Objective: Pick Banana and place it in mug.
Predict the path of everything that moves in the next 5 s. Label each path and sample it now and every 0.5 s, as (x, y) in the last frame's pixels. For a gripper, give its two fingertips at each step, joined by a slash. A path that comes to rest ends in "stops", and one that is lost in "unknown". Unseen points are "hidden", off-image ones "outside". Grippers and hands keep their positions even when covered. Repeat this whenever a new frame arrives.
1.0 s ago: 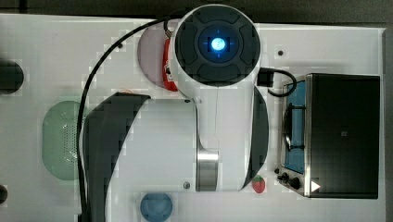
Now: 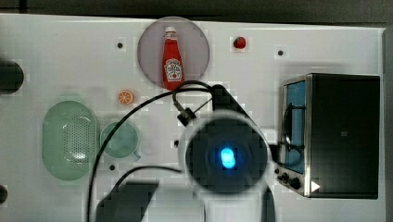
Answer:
yellow banana: hidden hidden hidden hidden hidden hidden hidden hidden (168, 126) (146, 129) (119, 134)
gripper: (216, 153)/(190, 123) (212, 157)/(192, 137) (206, 143)/(184, 128) (207, 137)/(187, 125) (209, 135)/(194, 126) (206, 129)/(196, 122) (209, 134)/(197, 126) (213, 134)/(197, 124) (174, 146)/(159, 135) (104, 162)/(90, 152) (94, 149)/(82, 139)

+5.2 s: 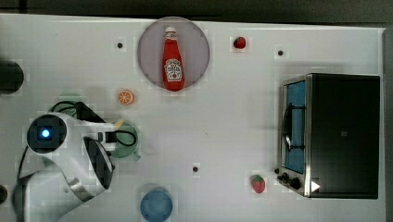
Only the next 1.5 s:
yellow banana: (109, 136) (119, 137) hidden hidden
gripper: (100, 147)/(88, 138) (115, 150)/(101, 138) (118, 152)/(100, 134) (134, 139)/(115, 113)

